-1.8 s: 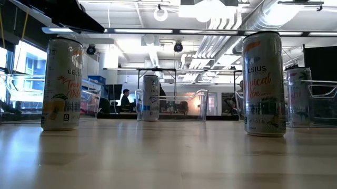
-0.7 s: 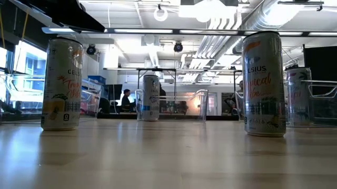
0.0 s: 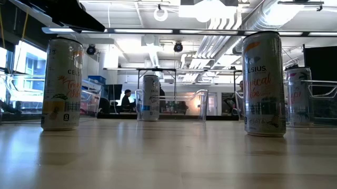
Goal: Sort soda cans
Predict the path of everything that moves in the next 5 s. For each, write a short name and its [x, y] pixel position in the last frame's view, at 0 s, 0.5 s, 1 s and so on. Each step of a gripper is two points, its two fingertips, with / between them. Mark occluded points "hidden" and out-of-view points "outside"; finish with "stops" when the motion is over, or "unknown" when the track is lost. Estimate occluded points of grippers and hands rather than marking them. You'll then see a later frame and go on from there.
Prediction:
white and orange Celsius Tropical Vibe can: [264, 84] [264, 84] [264, 84] [264, 84] [257, 86] [221, 96] [186, 107] [157, 115] [156, 115] stops
white and pink Celsius Peach Vibe can: hidden hidden hidden hidden hidden hidden hidden [262, 55] [272, 70] [282, 84] [287, 94]
robot's right gripper: outside outside outside outside outside outside/[302, 9] [235, 24]/[244, 29] [261, 44]/[272, 47] [264, 54]/[275, 56] [282, 75]/[291, 73] [284, 83]/[292, 82]

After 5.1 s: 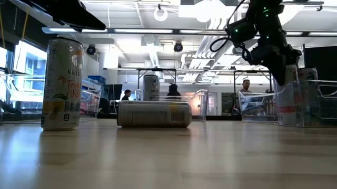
white and pink Celsius Peach Vibe can: [288, 95] [280, 96] [274, 97] stops
robot's left gripper: [106, 28]/[106, 28] [106, 28]/[106, 28] [106, 28]/[106, 28] [106, 28]/[106, 28] [106, 28]/[106, 28] [110, 18]/[110, 18] [110, 19]/[110, 19] [111, 19]/[111, 19] [111, 20]/[111, 20] [113, 28]/[113, 28] [114, 31]/[114, 31]
robot's right gripper: [285, 85]/[294, 83] [271, 66]/[282, 66] [281, 71]/[290, 70] [257, 52]/[266, 54] [166, 55]/[169, 58] [152, 95]/[155, 93] [157, 107]/[158, 107] [155, 101]/[155, 101] [153, 101]/[153, 101] [157, 100]/[157, 100] [147, 93]/[147, 93]

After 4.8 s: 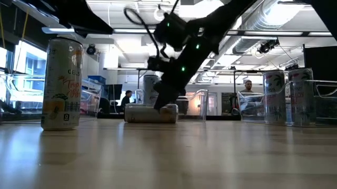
white and orange Celsius Tropical Vibe can: [152, 113] [151, 113] [150, 113] [150, 113] [149, 114] [142, 114] [145, 106] [161, 63] [163, 14] [168, 2] [165, 3]
robot's left gripper: [113, 32]/[113, 32] [114, 30]/[114, 30] [114, 30]/[114, 30] [115, 28]/[115, 28] [115, 28]/[115, 28] [115, 28]/[114, 28] [111, 37]/[111, 37] [129, 4]/[129, 0] outside outside outside
robot's right gripper: [155, 109]/[155, 109] [154, 100]/[154, 100] [142, 96]/[142, 96] [140, 93]/[143, 91] [148, 112]/[150, 106] [148, 117]/[148, 114] [151, 126]/[155, 123] [167, 62]/[176, 66] [156, 9]/[167, 16] outside/[179, 3] outside

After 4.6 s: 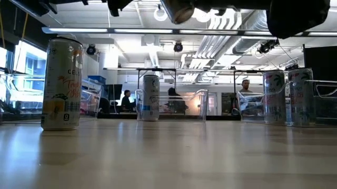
white and orange Celsius Tropical Vibe can: [170, 0] [164, 4] [158, 8] [152, 12] [155, 21] [157, 20] [158, 8] [154, 14] [153, 15] [123, 32] [93, 49]
robot's left gripper: outside outside outside outside outside [138, 10]/outside [144, 4]/outside [146, 5]/outside outside outside [87, 19]/[87, 13]
robot's right gripper: outside outside [148, 3]/[160, 10] [146, 20]/[158, 24] [150, 30]/[163, 33] [156, 32]/[169, 32] [152, 12]/[165, 16] [148, 20]/[161, 23] [147, 22]/[160, 25] [153, 24]/[172, 23] [163, 17]/[182, 15]

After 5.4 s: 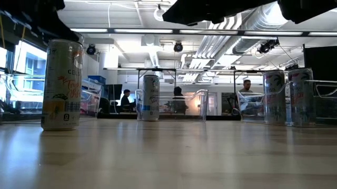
white and orange Celsius Tropical Vibe can: [69, 62] [78, 76] [86, 90] [91, 90] [97, 90] stops
clear plastic bin: [50, 100] [55, 100] [60, 100] [68, 100] [75, 100] stops
robot's left gripper: [82, 48]/[80, 41] [85, 64]/[87, 58] [95, 73]/[94, 67] [105, 71]/[100, 66] [113, 55]/[108, 46] [103, 32]/[98, 22] [76, 27]/[66, 17] [36, 48]/[30, 47] [51, 52]/[52, 55] [46, 53]/[46, 58] [45, 47]/[45, 47]
robot's right gripper: [164, 19]/[182, 17] [160, 18]/[179, 18] [159, 16]/[178, 17] [158, 16]/[177, 17] [158, 20]/[176, 20] [137, 6]/[150, 12] [91, 29]/[100, 41] [74, 65]/[89, 72] [72, 63]/[86, 69] [69, 65]/[82, 72] [74, 68]/[90, 74]

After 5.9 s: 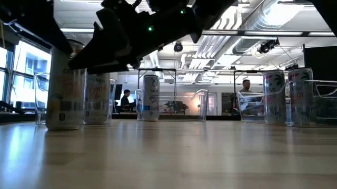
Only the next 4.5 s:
white and orange Celsius Tropical Vibe can: [66, 85] [63, 84] [59, 84] [55, 83] [66, 27] [63, 56] [66, 81] [67, 87] [69, 88] [70, 88]
robot's left gripper: [66, 54]/[72, 53] [55, 41]/[59, 36] [68, 54]/[76, 51] [70, 53]/[74, 51] [74, 11]/[79, 7] [68, 38]/[73, 33] [72, 59]/[75, 55] [74, 66]/[77, 63] [75, 68]/[79, 62] [86, 41]/[87, 31]
robot's right gripper: [72, 66]/[88, 73] [74, 73]/[90, 75] [72, 71]/[88, 74] [94, 66]/[108, 64] [160, 75]/[166, 65] [177, 92]/[182, 79] [165, 88]/[171, 76] stops

